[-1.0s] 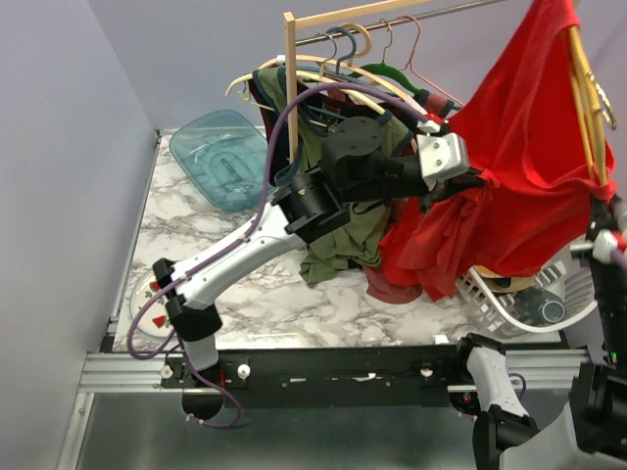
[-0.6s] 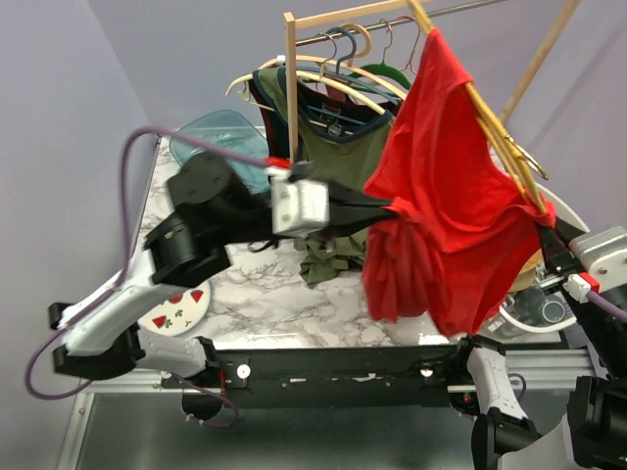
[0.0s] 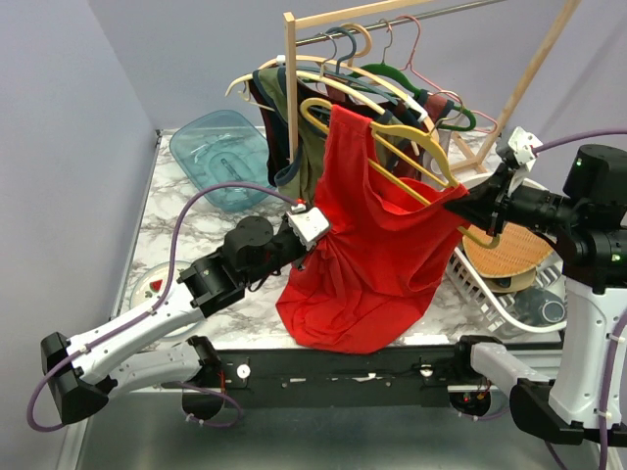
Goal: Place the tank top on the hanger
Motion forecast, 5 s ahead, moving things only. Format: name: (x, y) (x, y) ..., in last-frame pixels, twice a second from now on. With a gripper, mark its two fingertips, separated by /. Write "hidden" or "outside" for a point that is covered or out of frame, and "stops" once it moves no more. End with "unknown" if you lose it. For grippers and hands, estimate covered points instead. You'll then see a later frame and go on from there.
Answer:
red tank top: (364, 250) (365, 246) (359, 240) (357, 237) (356, 234) (350, 229) (354, 220) (361, 211) (363, 215) (351, 225) (343, 213)
yellow hanger: (402, 162) (405, 155) (390, 137) (387, 132) (383, 128) (369, 117) (384, 103) (401, 100) (402, 105) (365, 114) (349, 92)
olive green tank top: (333, 171) (333, 171) (333, 171) (333, 171) (332, 171) (328, 171) (338, 162) (349, 155) stops
robot's left gripper: (327, 233)/(327, 233) (301, 217)/(326, 244) (263, 221)/(294, 247) (256, 226)/(287, 251) (256, 227)/(287, 252) (257, 228)/(287, 253) (257, 228)/(288, 253) (258, 229)/(289, 253) (257, 228)/(288, 253) (255, 229)/(286, 253) (252, 231)/(283, 255)
robot's right gripper: (447, 200)/(447, 200) (443, 193)/(443, 193) (423, 169)/(423, 169) (426, 167)/(426, 167) (419, 162)/(419, 162) (409, 149)/(409, 149) (432, 130)/(432, 130) (461, 127)/(461, 127) (440, 144)/(440, 144) (402, 147)/(402, 147) (377, 121)/(377, 121)

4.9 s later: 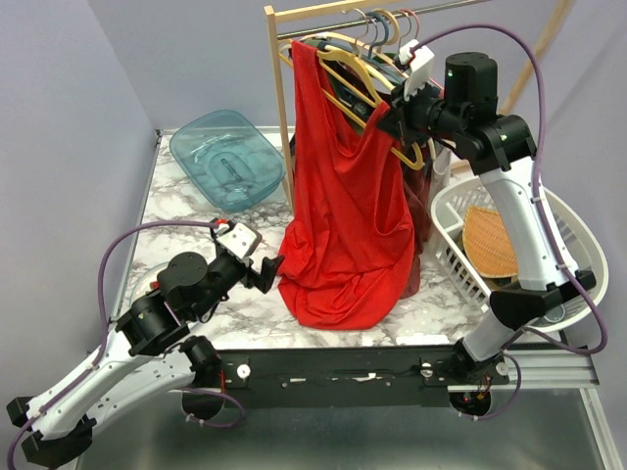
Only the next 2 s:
yellow hanger: (350, 92) (345, 93) (340, 99) stops
robot's left gripper: (252, 230)/(284, 255) (250, 231)/(282, 255) (249, 231)/(281, 255) (248, 230)/(280, 253) (225, 179)/(266, 200)
robot's right gripper: (379, 123)/(379, 123) (371, 122)/(371, 122) (368, 129)/(370, 127) (384, 150)/(413, 118) (488, 165)/(542, 144)

